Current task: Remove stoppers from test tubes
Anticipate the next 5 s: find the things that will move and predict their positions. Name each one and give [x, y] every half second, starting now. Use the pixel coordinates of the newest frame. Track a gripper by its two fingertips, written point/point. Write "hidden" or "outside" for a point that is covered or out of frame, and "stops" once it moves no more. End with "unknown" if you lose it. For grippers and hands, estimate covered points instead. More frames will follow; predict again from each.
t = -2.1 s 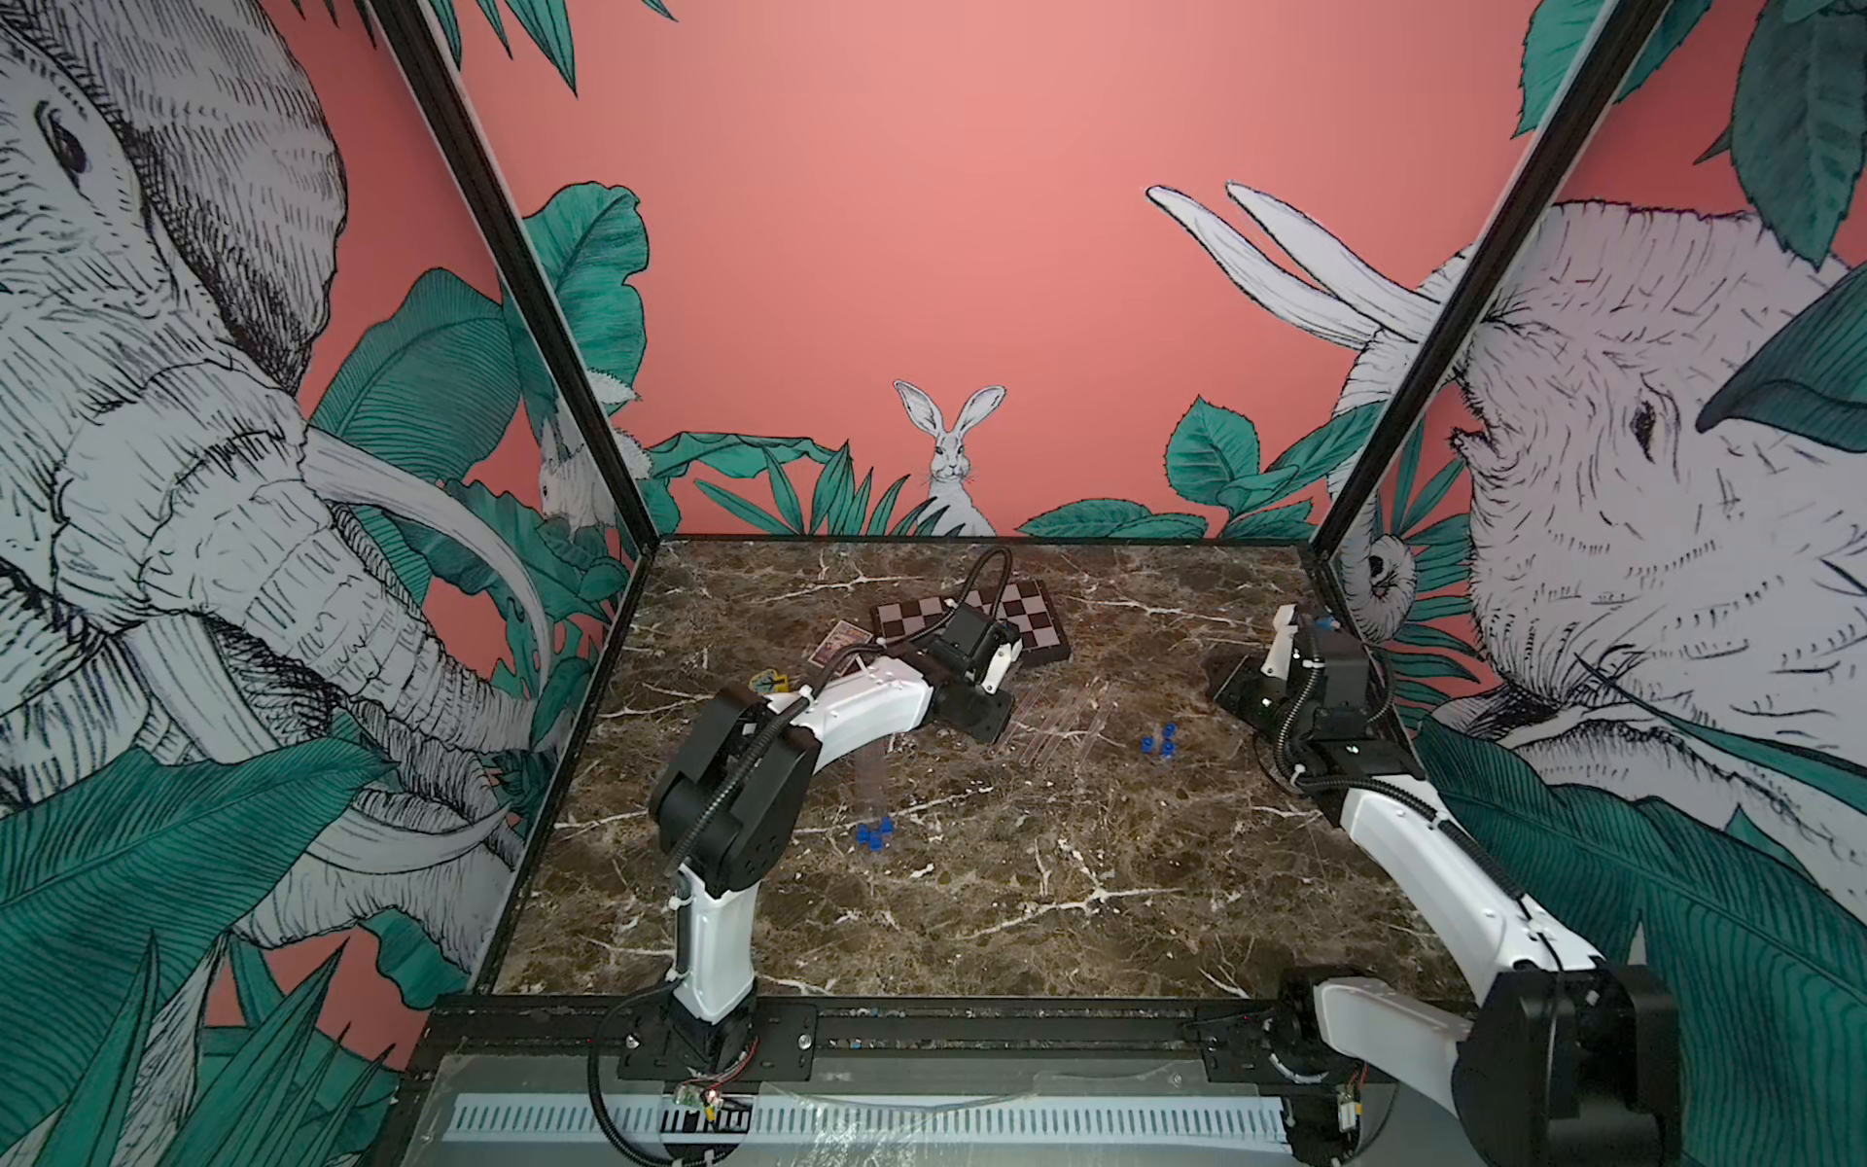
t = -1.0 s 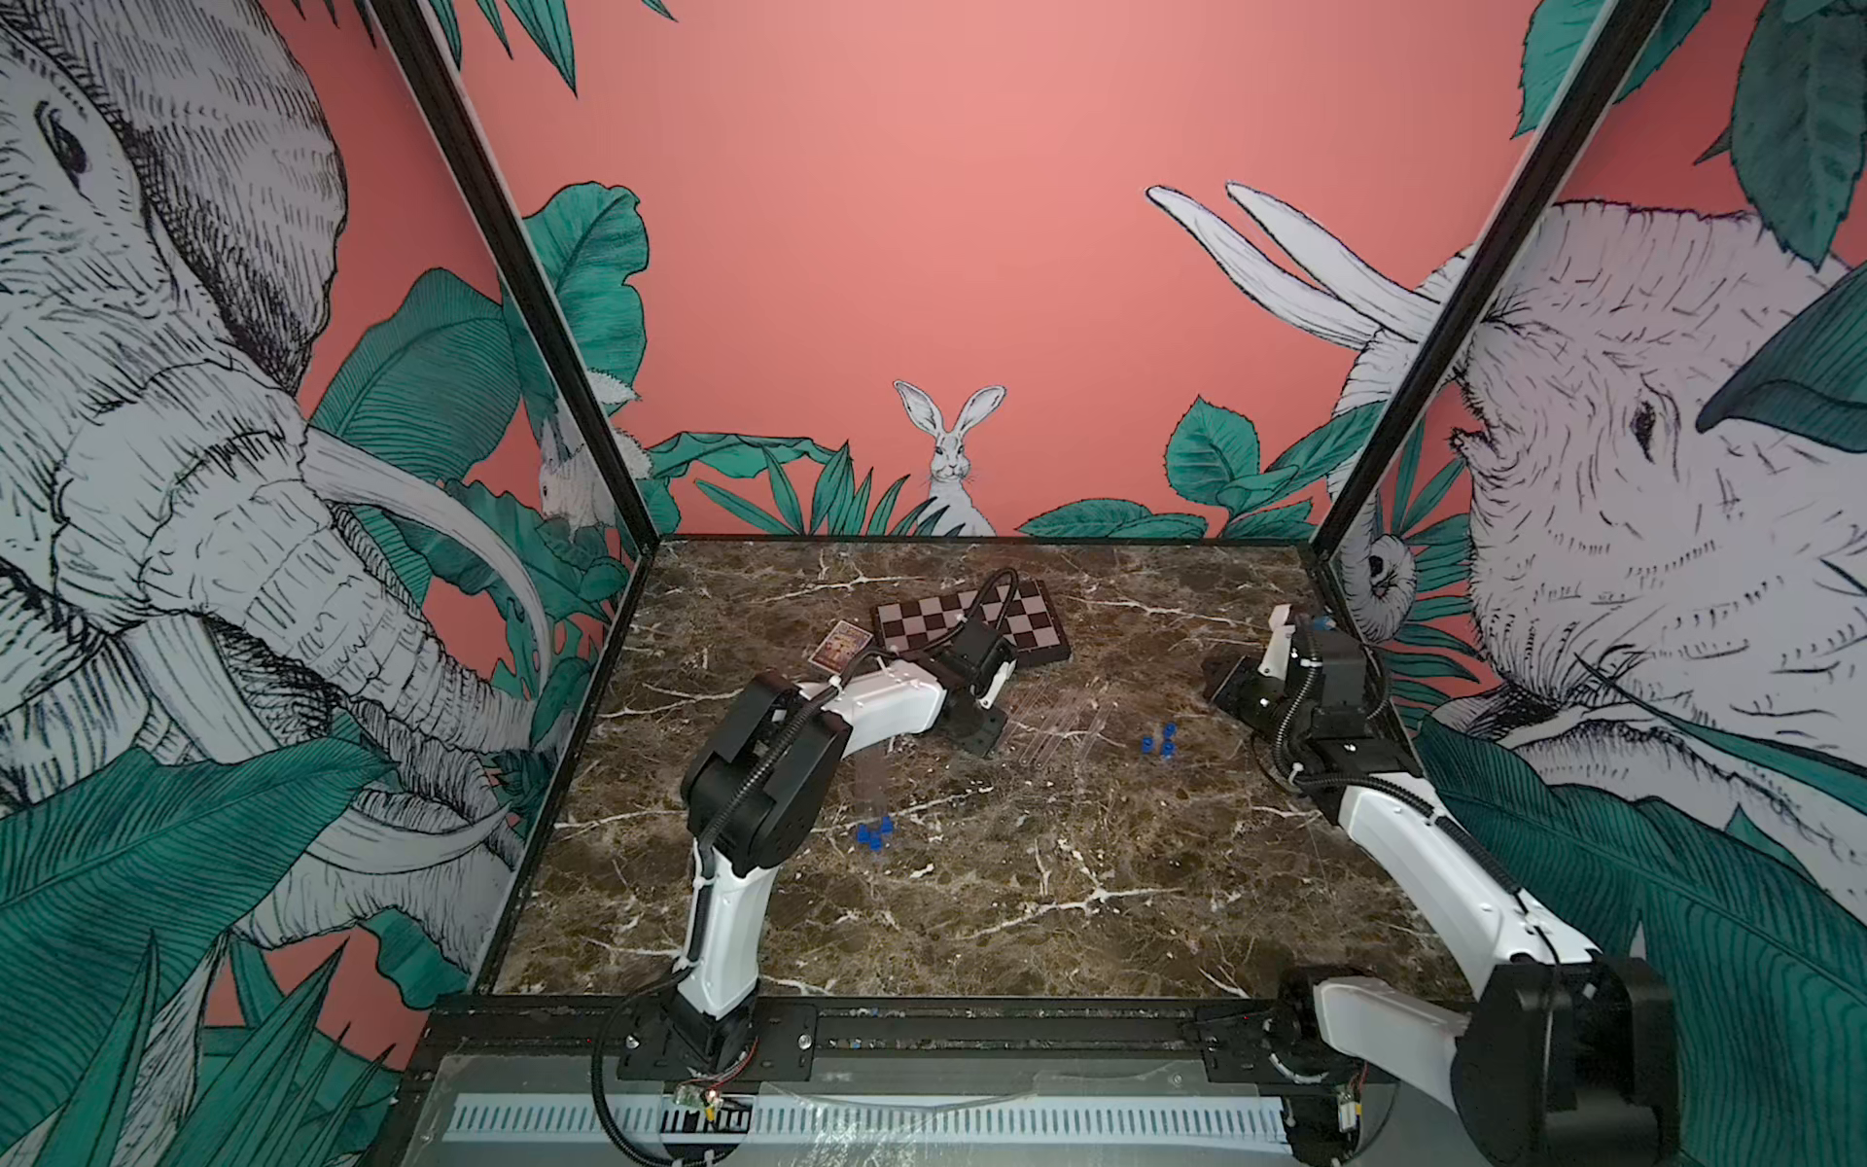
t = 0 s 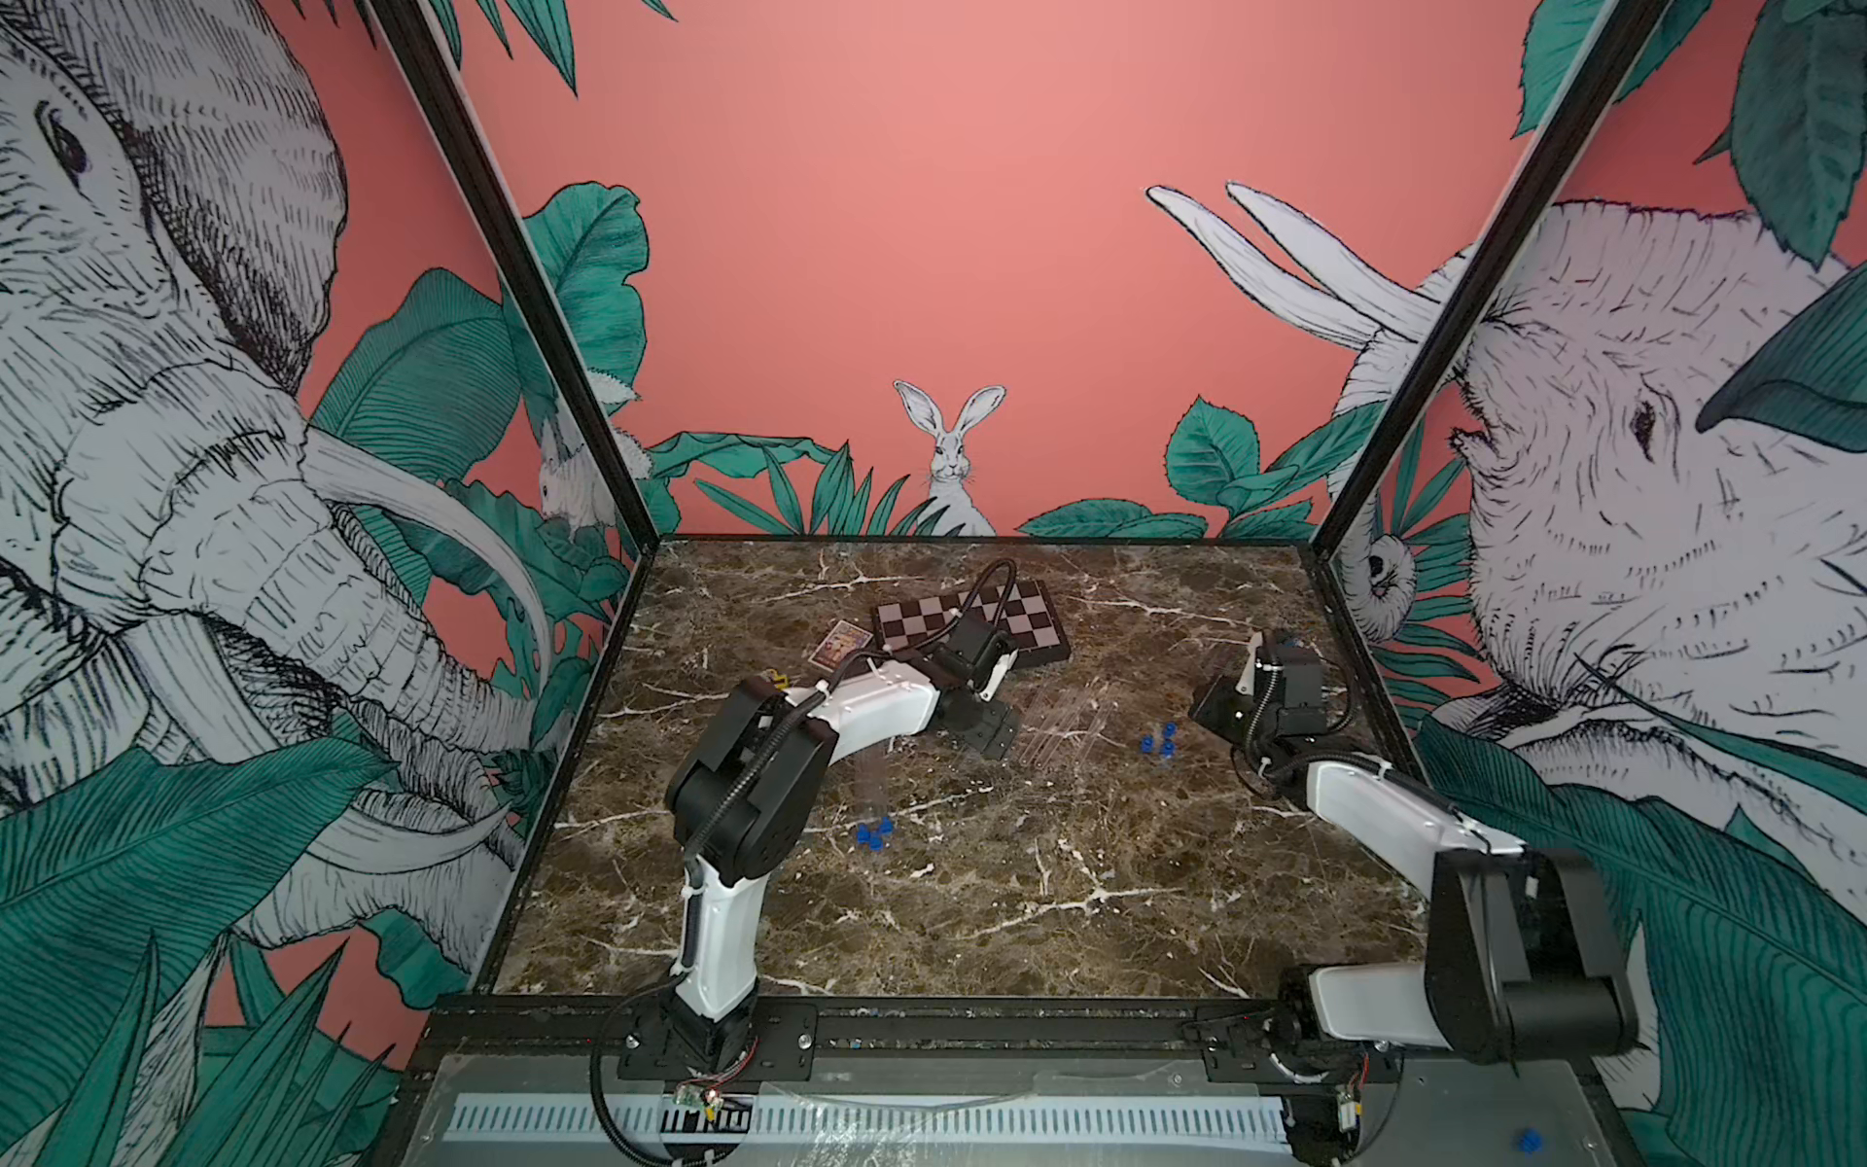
left gripper: [986, 761]/[1009, 747] [990, 738]/[1013, 721] [991, 722]/[1014, 705] [988, 721]/[1011, 703] [984, 723]/[1007, 704] [978, 724]/[1001, 703] [972, 716]/[995, 696] [952, 724]/[976, 707] [910, 755]/[938, 745] [869, 785]/[900, 783] [871, 761]/[903, 759]
right gripper: [1193, 718]/[1199, 709] [1189, 720]/[1197, 713] [1190, 721]/[1200, 716] [1194, 722]/[1206, 719] [1195, 724]/[1209, 721] [1191, 719]/[1210, 717] [1187, 707]/[1209, 706] [1184, 697]/[1205, 694] [1181, 689]/[1197, 677] [1179, 682]/[1189, 661] [1174, 689]/[1183, 665]

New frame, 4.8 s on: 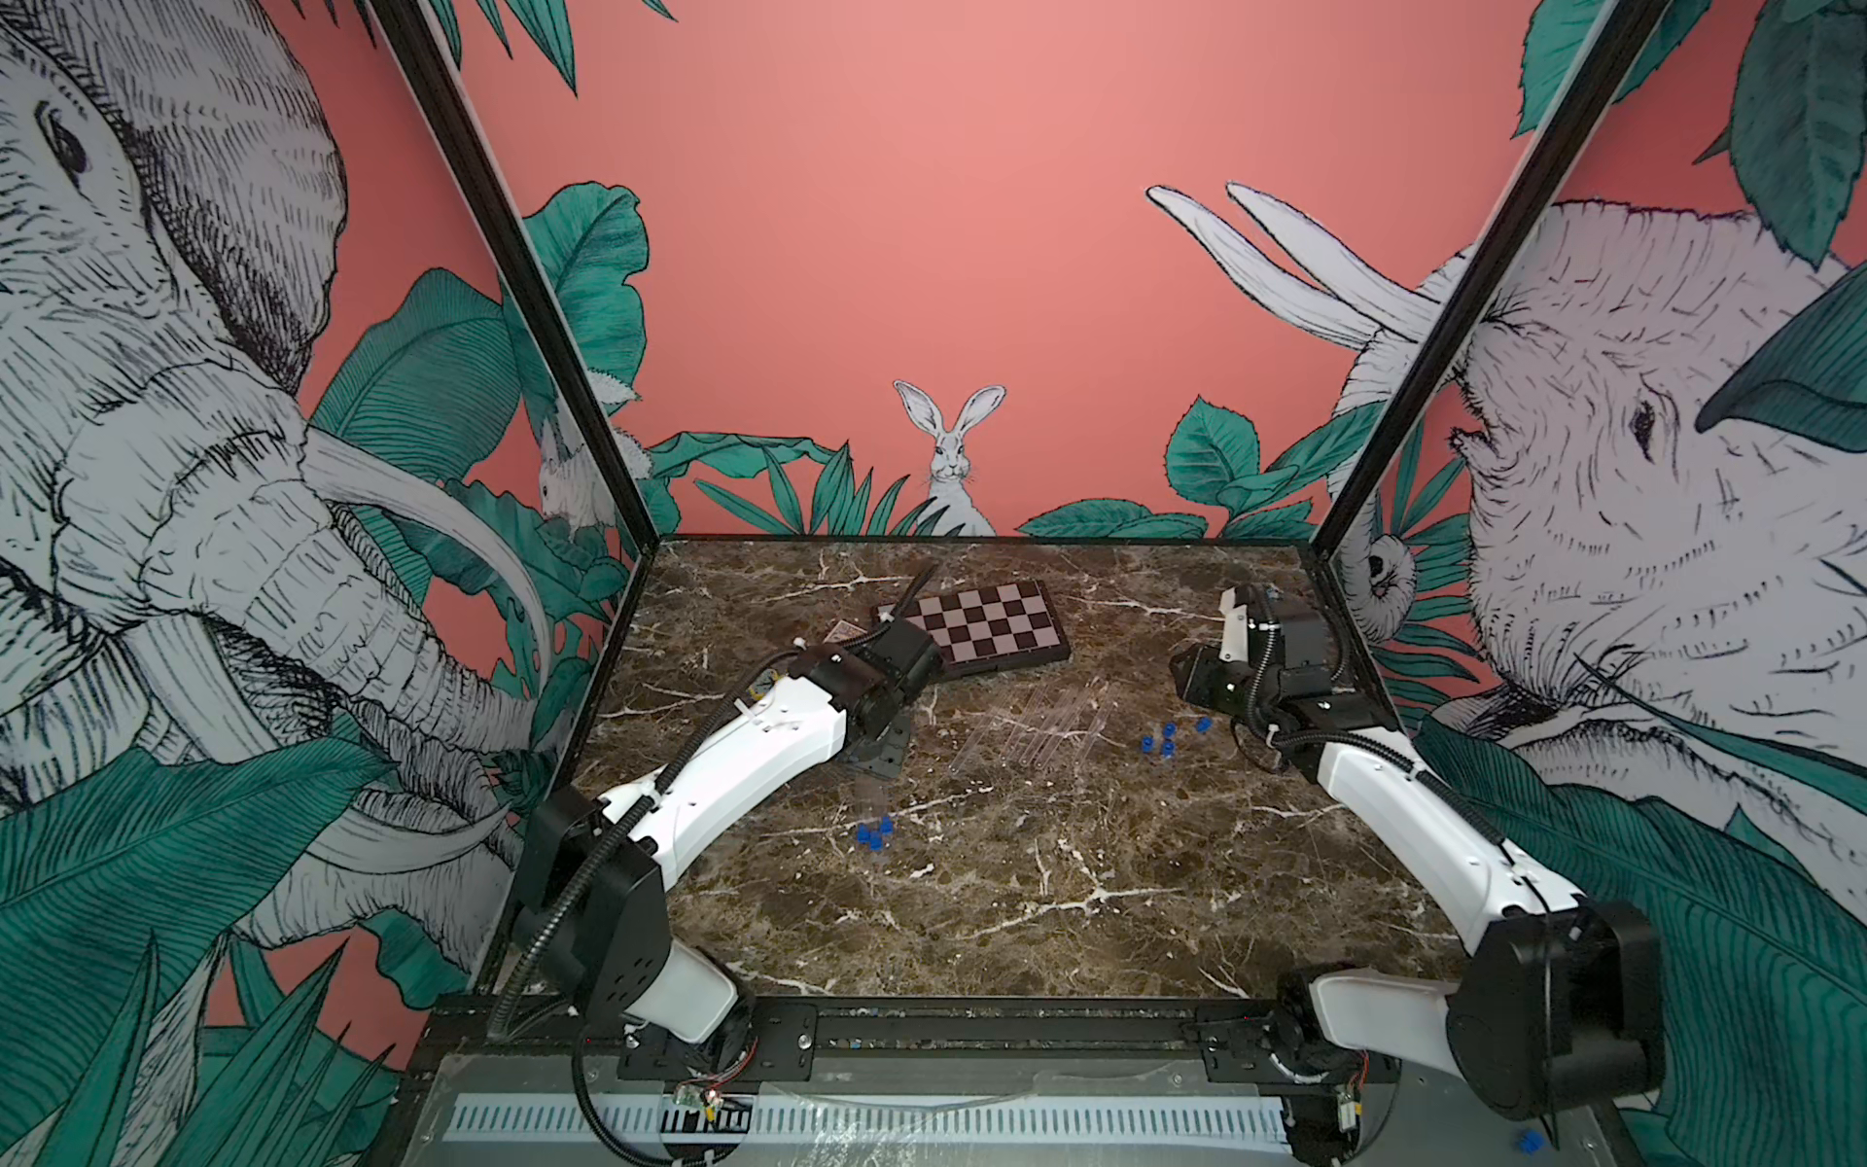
clear test tube: [878, 779] [878, 779] hidden hidden hidden hidden hidden [922, 773] stops
blue stopper: [887, 826] [887, 826] [887, 826] [887, 826] [890, 826] [905, 823] [930, 815] [955, 807] stops
left gripper: [863, 776]/[896, 776] [865, 763]/[897, 759] [815, 827]/[847, 833] [824, 833]/[854, 839] [833, 835]/[862, 841] [847, 824]/[876, 828] [864, 806]/[891, 806] [880, 788]/[907, 783] [889, 768]/[915, 765] stops

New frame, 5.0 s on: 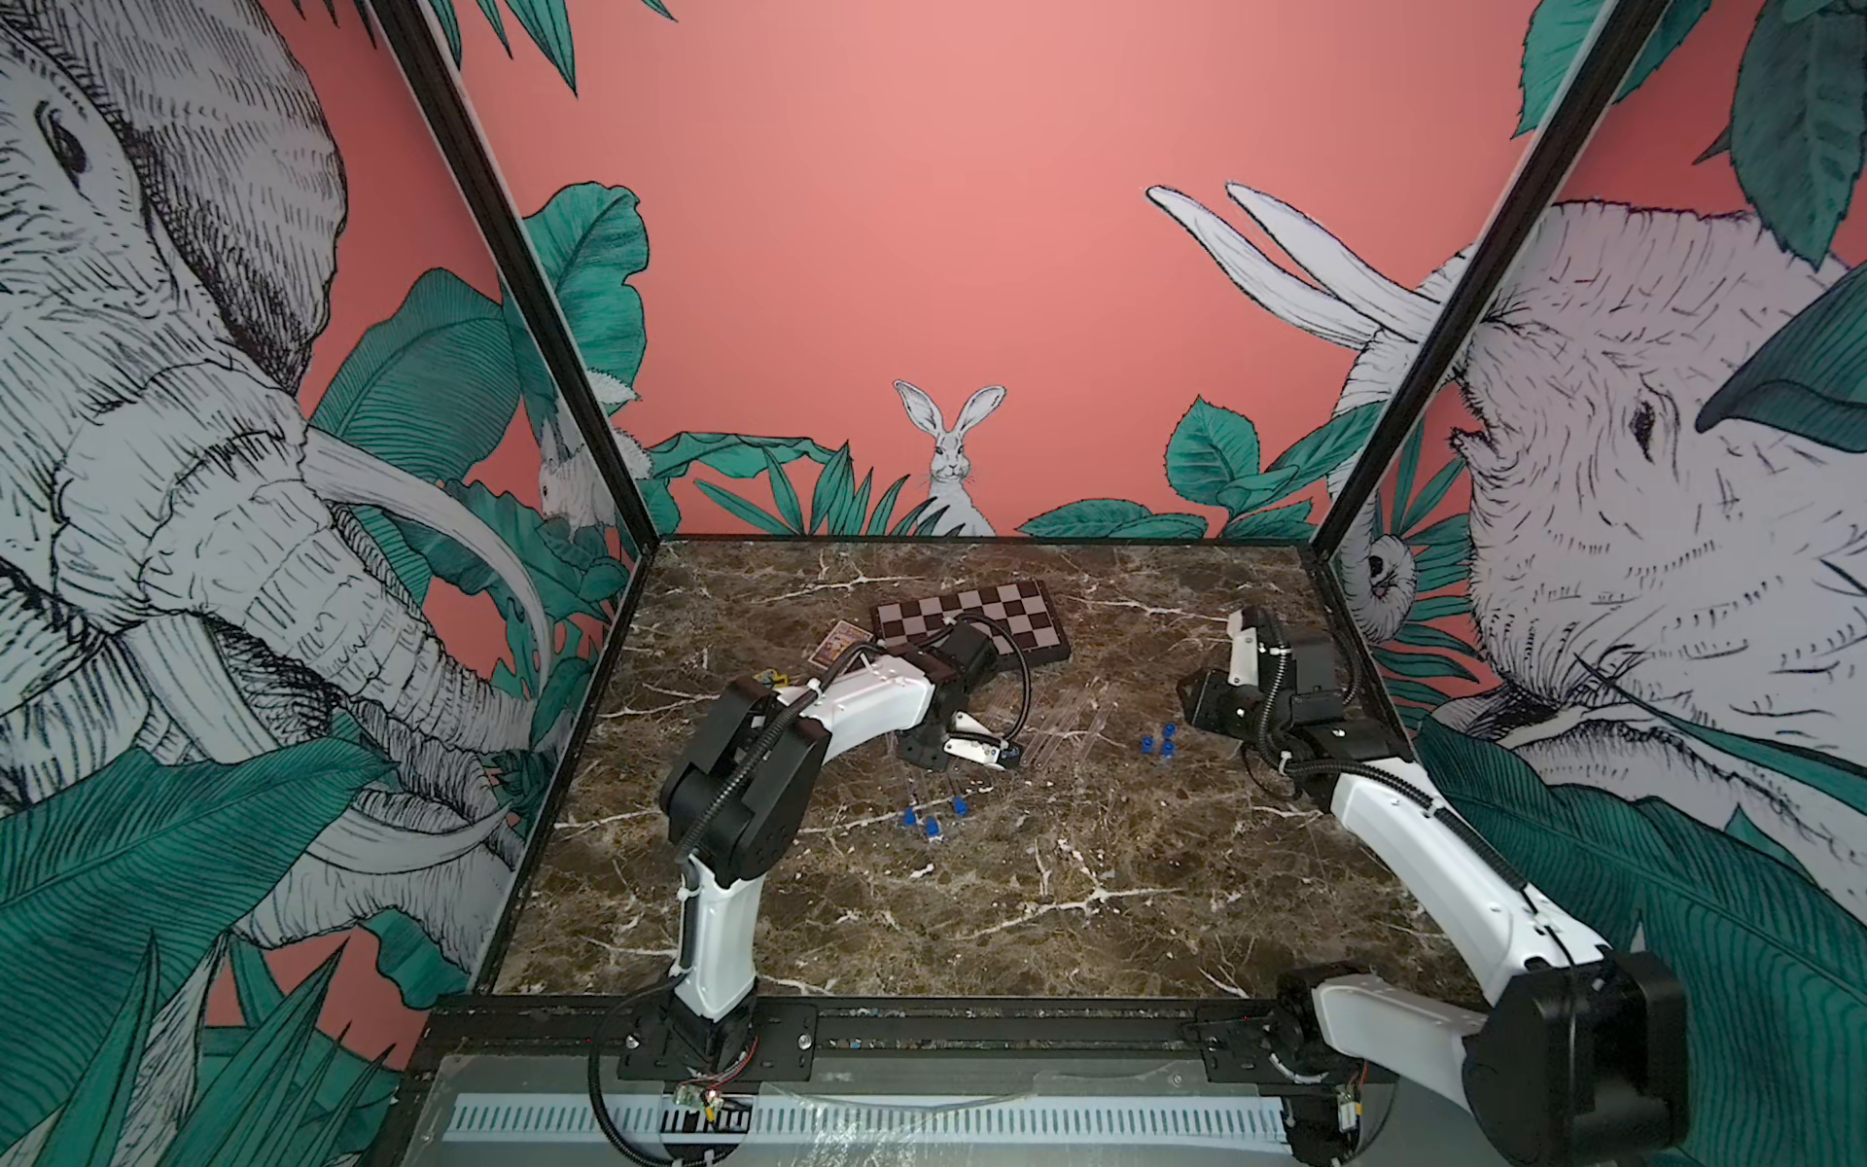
clear test tube: [922, 773] [925, 776] [925, 779] [927, 779] [929, 778] [931, 776] [931, 776] [946, 759] [971, 729] [996, 700] [1046, 659]
blue stopper: [963, 805] [966, 808] [969, 811] [970, 809] [974, 805] [977, 802] [977, 802] hidden hidden hidden [1109, 610]
left gripper: [901, 764]/[928, 761] [899, 770]/[925, 764] [896, 779]/[925, 770] [901, 786]/[928, 774] [906, 783]/[932, 772] [907, 776]/[933, 767] [911, 783]/[932, 773] [922, 774]/[938, 763] [936, 751]/[951, 741] [951, 728]/[963, 719] [1006, 691]/[1018, 682]
right gripper: [1176, 703]/[1184, 680] [1176, 703]/[1184, 680] [1176, 703]/[1184, 680] [1176, 703]/[1184, 680] [1176, 703]/[1184, 680] [1176, 703]/[1184, 680] [1176, 703]/[1184, 680] [1169, 694]/[1179, 672] [1159, 680]/[1171, 658] [1149, 665]/[1163, 645] [1133, 647]/[1150, 627]

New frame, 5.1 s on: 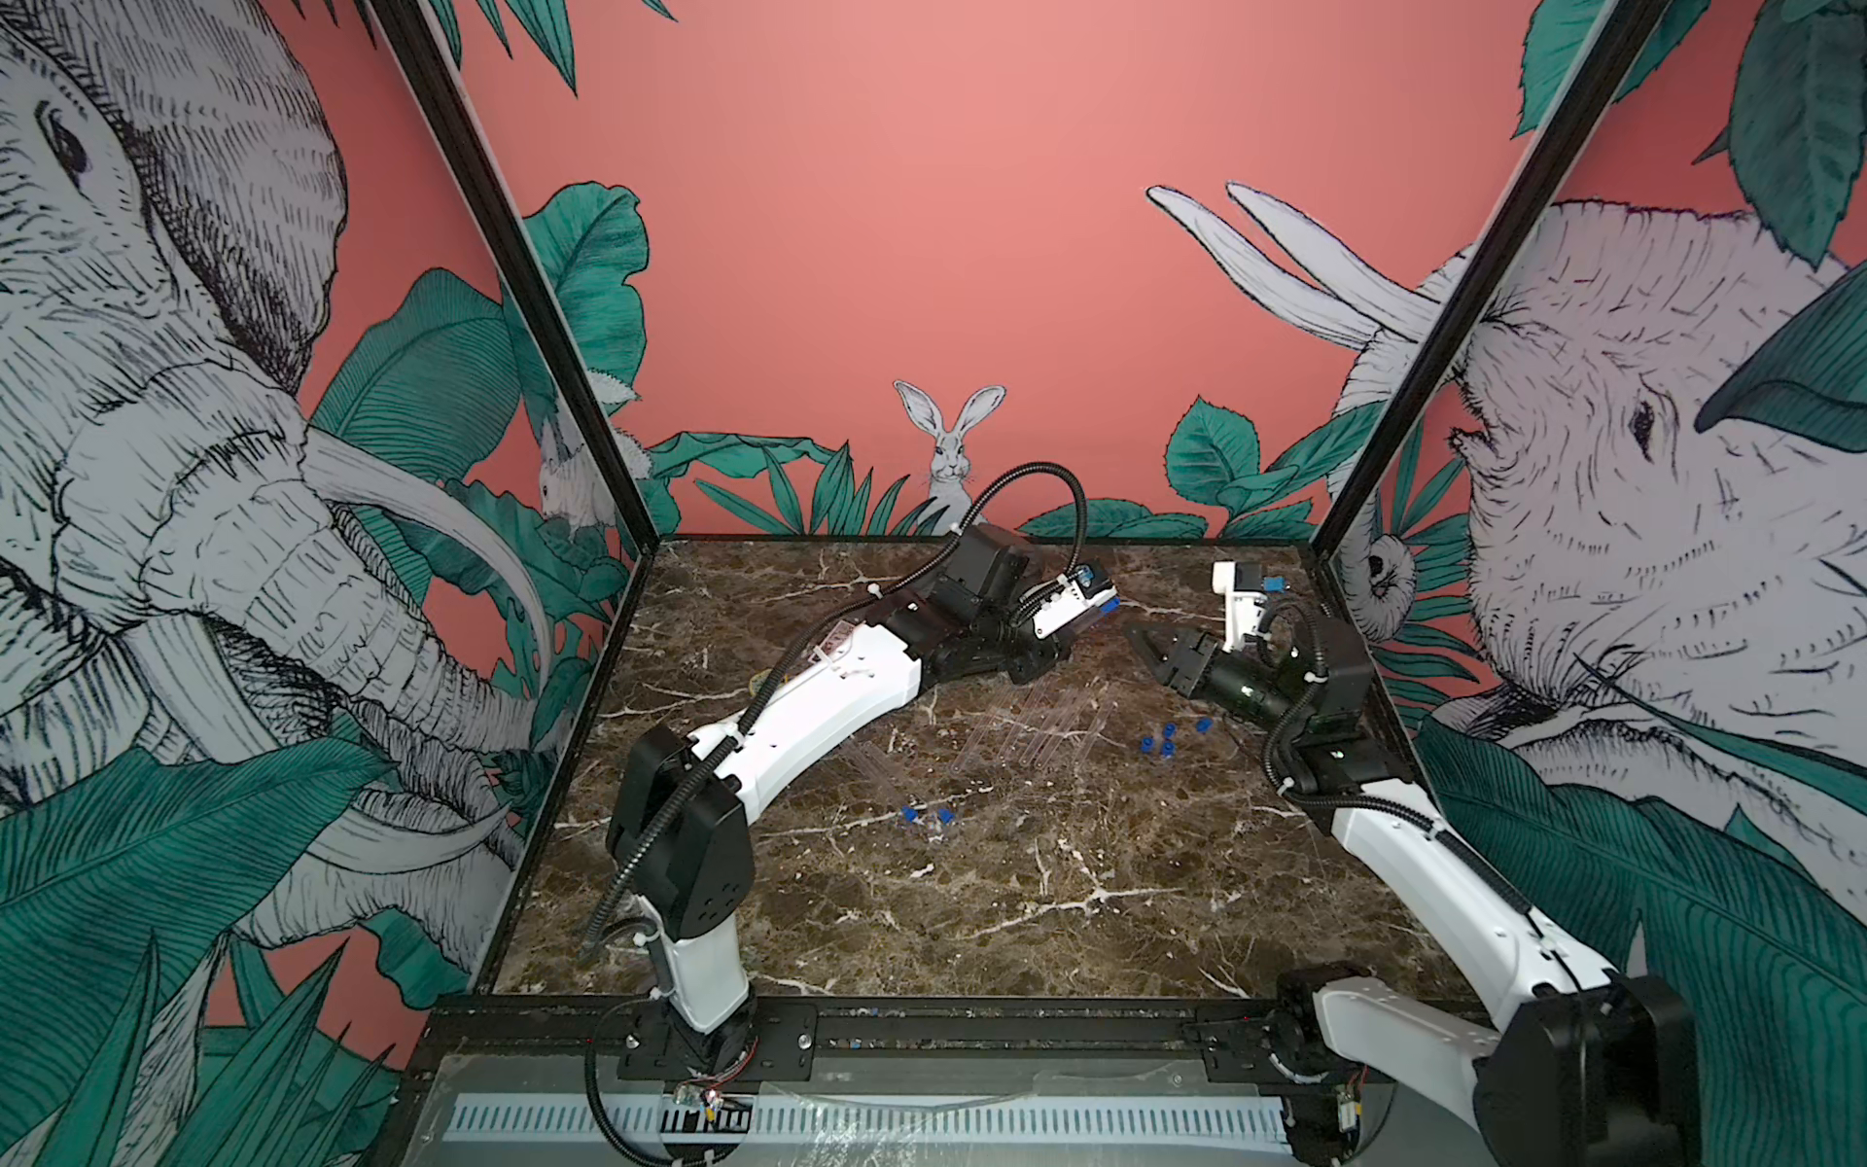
clear test tube: [1062, 648] [1089, 651] [1097, 650] [1103, 648] stops
blue stopper: [1109, 610] [1137, 613] [1145, 610] [1148, 603] [1152, 601] stops
left gripper: [1024, 680]/[1036, 671] [1047, 687]/[1059, 678] [1057, 693]/[1070, 684] [1072, 703]/[1088, 692] stops
right gripper: [1129, 642]/[1147, 621] [1114, 638]/[1135, 620] [1116, 634]/[1136, 617] [1119, 631]/[1137, 614] [1125, 628]/[1143, 613] [1129, 627]/[1146, 613] [1129, 627]/[1147, 613] [1130, 630]/[1147, 613] [1141, 625]/[1158, 610] [1184, 599]/[1201, 578] [1170, 606]/[1186, 585]

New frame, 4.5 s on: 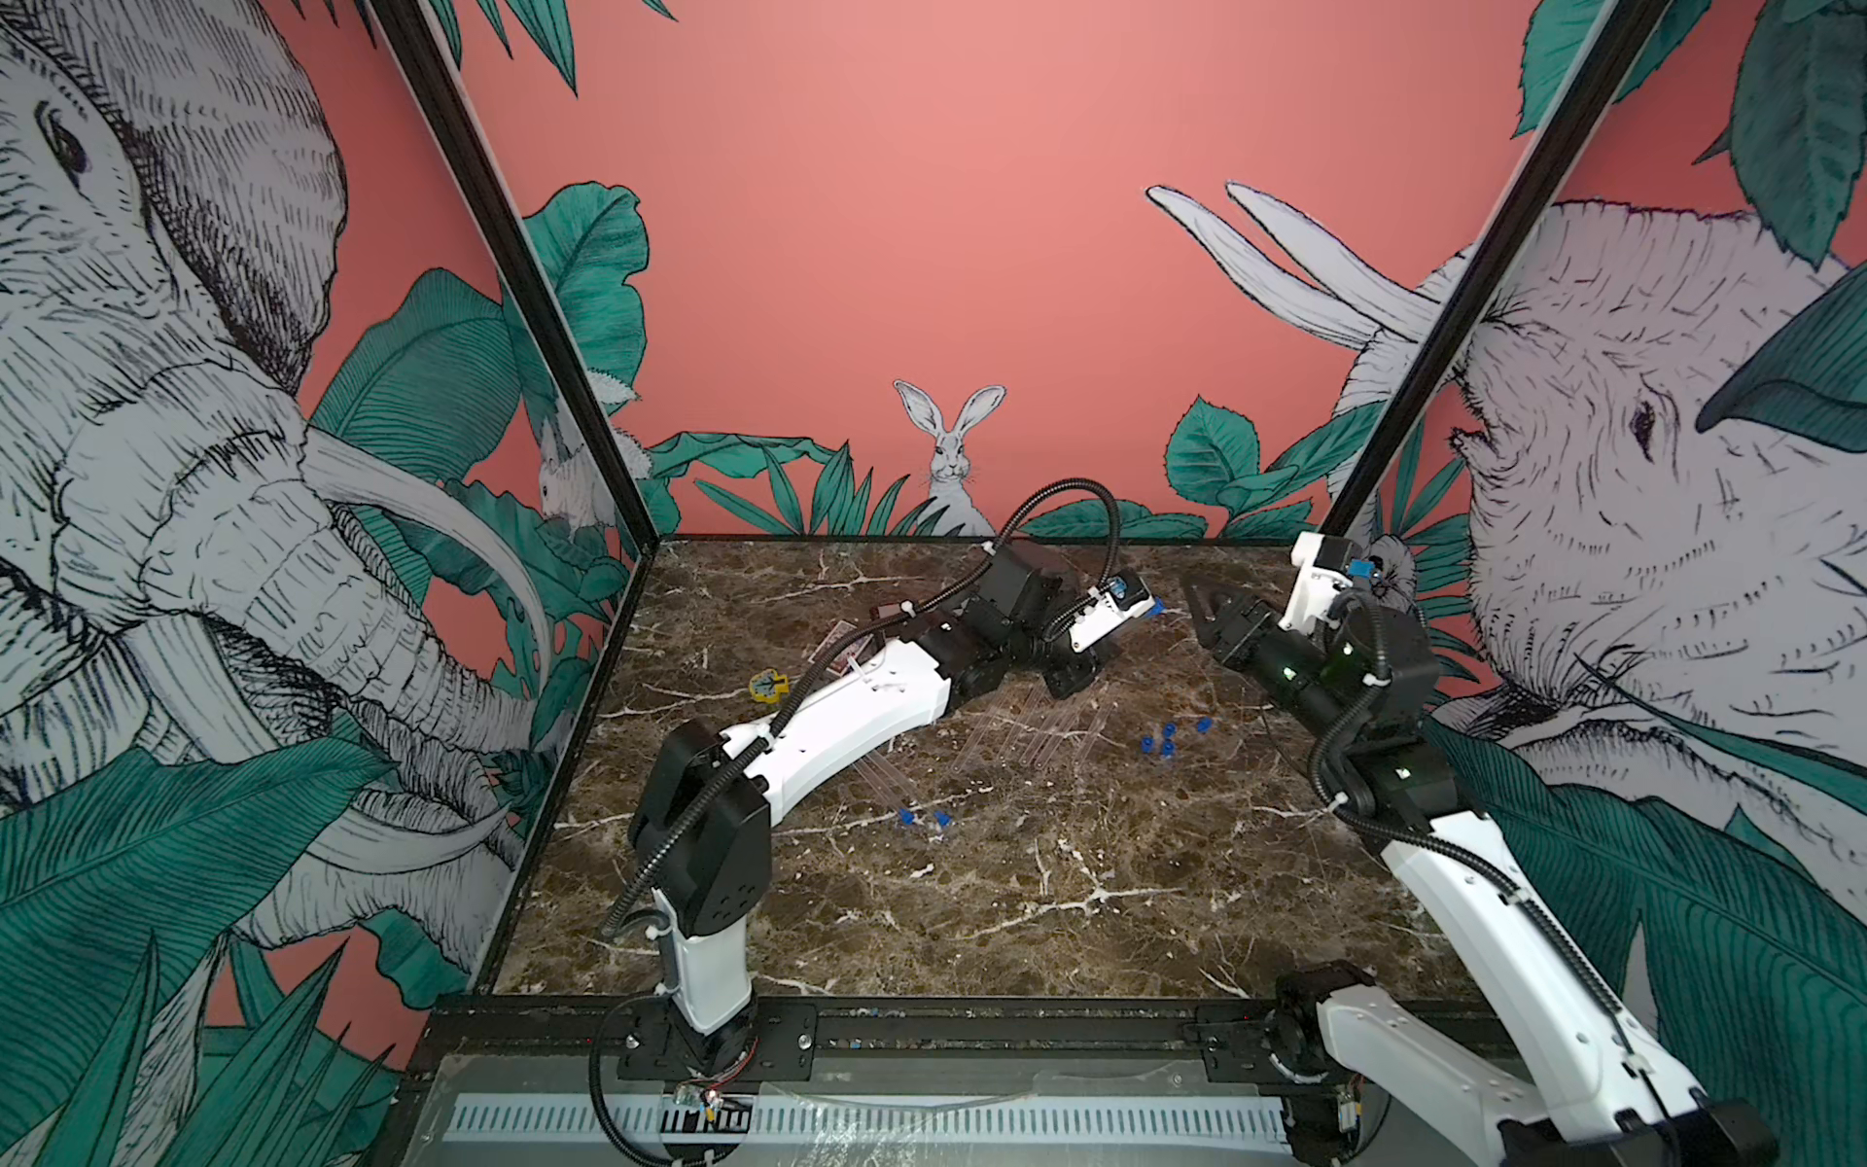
right gripper: [1184, 598]/[1202, 578] [1171, 605]/[1187, 585] [1158, 613]/[1173, 592] [1161, 616]/[1172, 597] [1161, 616]/[1170, 604] [1161, 616]/[1170, 604] [1161, 616]/[1170, 604] [1161, 616]/[1170, 604] [1161, 616]/[1170, 604] [1169, 623]/[1177, 611] [1177, 626]/[1186, 614]

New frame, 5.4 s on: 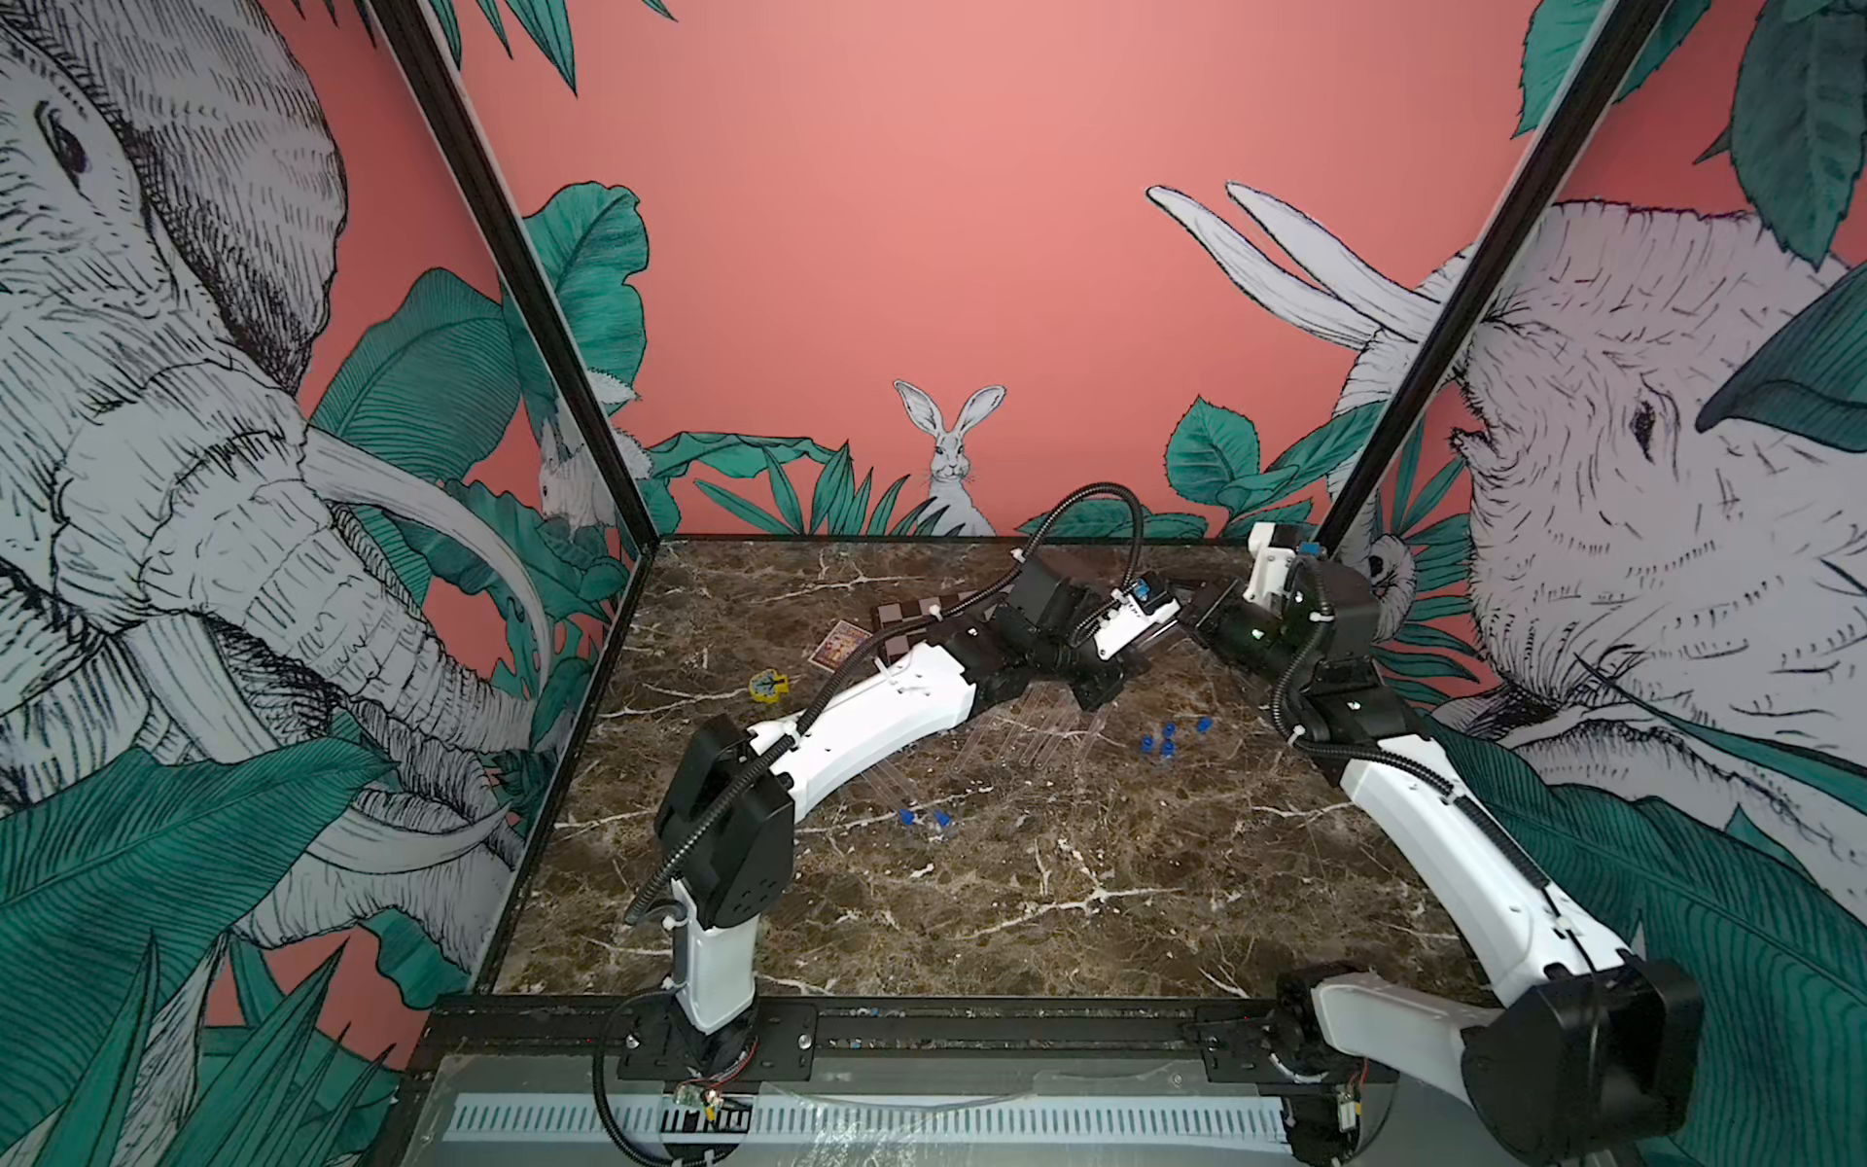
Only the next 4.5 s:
clear test tube: [1135, 656] [1130, 662] [1114, 672] [1097, 683] [1051, 717] [1030, 729] stops
left gripper: [1091, 709]/[1109, 697] [1087, 710]/[1104, 699] [1073, 715]/[1089, 704] [1059, 721]/[1074, 709] [1015, 738]/[1030, 728] [988, 744]/[1004, 736] [973, 744]/[991, 735] [970, 737]/[990, 726] stops
right gripper: [1181, 619]/[1190, 607] [1190, 628]/[1199, 617] [1200, 632]/[1209, 620] [1211, 636]/[1219, 624] [1189, 689]/[1195, 680] [1184, 704]/[1190, 695] [1182, 709]/[1188, 701] [1176, 717]/[1183, 710] [1170, 725]/[1179, 718] [1167, 729]/[1176, 724]

